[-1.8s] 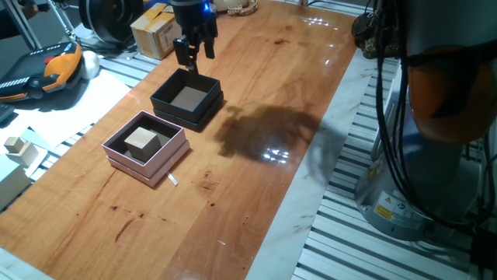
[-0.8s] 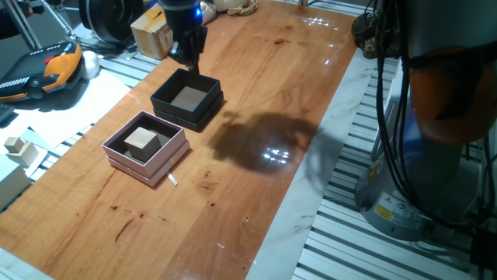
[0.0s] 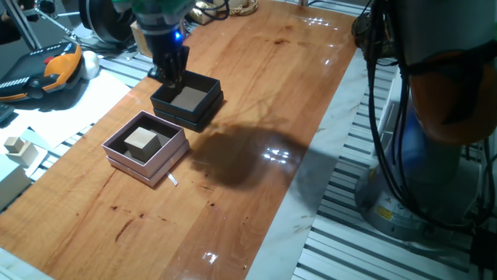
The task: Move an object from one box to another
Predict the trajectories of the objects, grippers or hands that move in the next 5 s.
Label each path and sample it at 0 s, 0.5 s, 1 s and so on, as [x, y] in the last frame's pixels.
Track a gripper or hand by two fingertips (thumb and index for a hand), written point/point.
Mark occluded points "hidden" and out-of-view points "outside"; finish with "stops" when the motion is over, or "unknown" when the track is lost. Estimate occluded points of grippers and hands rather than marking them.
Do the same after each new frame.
human hand: [21, 18]/[27, 12] [19, 20]/[25, 14] [18, 21]/[24, 15] [18, 21]/[24, 16] [18, 21]/[24, 16] [18, 21]/[24, 16] [27, 17]/[33, 11] [42, 11]/[47, 5] stops
gripper: [177, 89]/[177, 89] [175, 95]/[175, 95] [175, 99]/[175, 99] [175, 98]/[175, 98] [175, 98]/[175, 98] [175, 99]/[175, 99] [175, 98]/[175, 98] [175, 98]/[175, 98] [175, 98]/[175, 98] [161, 105]/[161, 105] [146, 117]/[146, 117]

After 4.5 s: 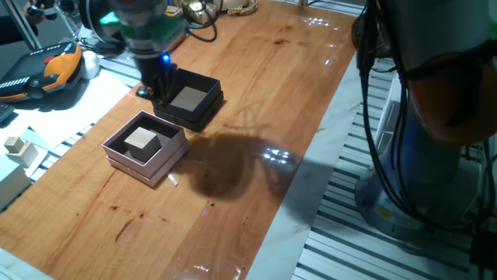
human hand: [45, 12]/[51, 6] [43, 14]/[50, 8] [42, 15]/[48, 9] [41, 17]/[48, 11] [40, 18]/[47, 12] [39, 16]/[46, 10] [37, 12]/[45, 7] stops
gripper: [161, 105]/[161, 105] [146, 117]/[146, 117] [140, 124]/[140, 124] [138, 131]/[138, 131] [137, 130]/[137, 130] [137, 130]/[137, 130] [137, 130]/[137, 130] [137, 131]/[137, 131] [132, 134]/[138, 128] [126, 138]/[143, 123] [122, 143]/[146, 121]

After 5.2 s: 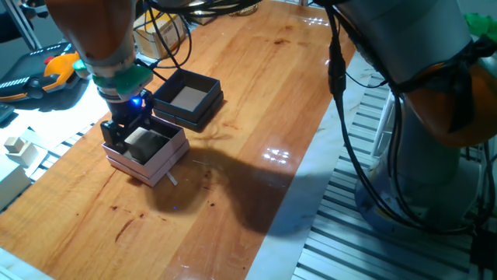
wooden cube: [143, 145] [143, 145] [143, 145] [143, 145] [143, 145] [143, 145] [144, 142] [142, 131] [140, 115] [142, 103] [144, 96]
human hand: [33, 13]/[41, 8] [36, 16]/[44, 9] [39, 16]/[47, 10] [41, 17]/[49, 11] [42, 17]/[50, 11] [42, 17]/[49, 11] [40, 14]/[48, 9] [37, 8]/[45, 4] [33, 3]/[41, 1] [31, 3]/[39, 0] [29, 3]/[36, 1]
gripper: [122, 144]/[146, 122] [124, 146]/[147, 125] [126, 148]/[149, 127] [127, 151]/[150, 129] [130, 151]/[150, 132] [133, 150]/[149, 134] [134, 147]/[147, 134] [131, 137]/[146, 123] [128, 114]/[142, 101] [130, 100]/[143, 87] [133, 99]/[146, 86]

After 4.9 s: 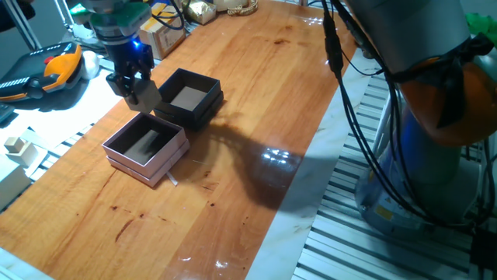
wooden cube: [144, 96] [143, 96] [144, 89] [154, 84] [164, 78] [174, 77] [178, 80] [181, 85] [184, 89] [188, 95] [188, 96]
human hand: [30, 2]/[37, 0] [25, 8]/[33, 3] [26, 8]/[34, 3] [31, 6]/[38, 2] [35, 5]/[43, 1] [40, 4]/[47, 1] [44, 7]/[50, 1] [47, 9]/[53, 3] [50, 11]/[56, 5] [54, 14]/[59, 7] [54, 15]/[60, 8]
gripper: [134, 99]/[146, 86] [133, 99]/[147, 86] [134, 94]/[147, 81] [141, 88]/[153, 75] [154, 79]/[165, 66] [165, 79]/[176, 67] [170, 82]/[181, 71] [173, 87]/[184, 76] [178, 95]/[189, 84] [181, 99]/[192, 87] [182, 100]/[192, 89]

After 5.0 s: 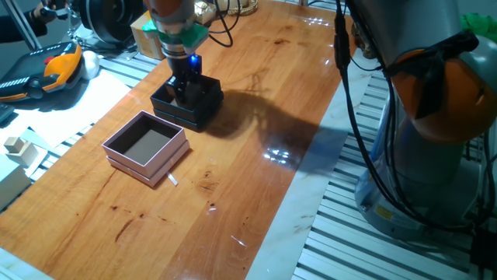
human hand: [54, 15]/[60, 8] [55, 15]/[60, 8] [55, 16]/[61, 9] [56, 16]/[61, 9] [54, 14]/[60, 8] [47, 8]/[53, 3] [41, 6]/[47, 1] [35, 9]/[42, 3] [30, 13]/[37, 7] [24, 20]/[31, 14] [20, 26]/[27, 19]
gripper: [182, 100]/[192, 89] [181, 102]/[192, 91] [181, 102]/[192, 91] [181, 103]/[192, 90] [179, 101]/[192, 87] [173, 90]/[187, 76] [167, 80]/[175, 72] [164, 84]/[166, 82] [160, 96]/[160, 96] [155, 116]/[155, 116] [155, 130]/[155, 130]

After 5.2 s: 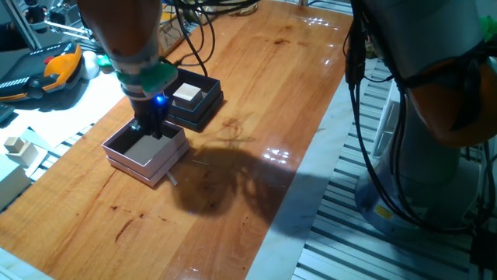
human hand: [19, 28]/[25, 22] [19, 28]/[25, 22] [18, 25]/[24, 19] [27, 21]/[33, 15] [36, 17]/[43, 11] [40, 18]/[47, 12] stops
gripper: [156, 135]/[156, 135] [156, 136]/[156, 136] [156, 136]/[156, 136] [156, 136]/[156, 136] [159, 142]/[159, 142] [158, 147]/[159, 146] [154, 153]/[163, 144] [152, 158]/[165, 145] stops

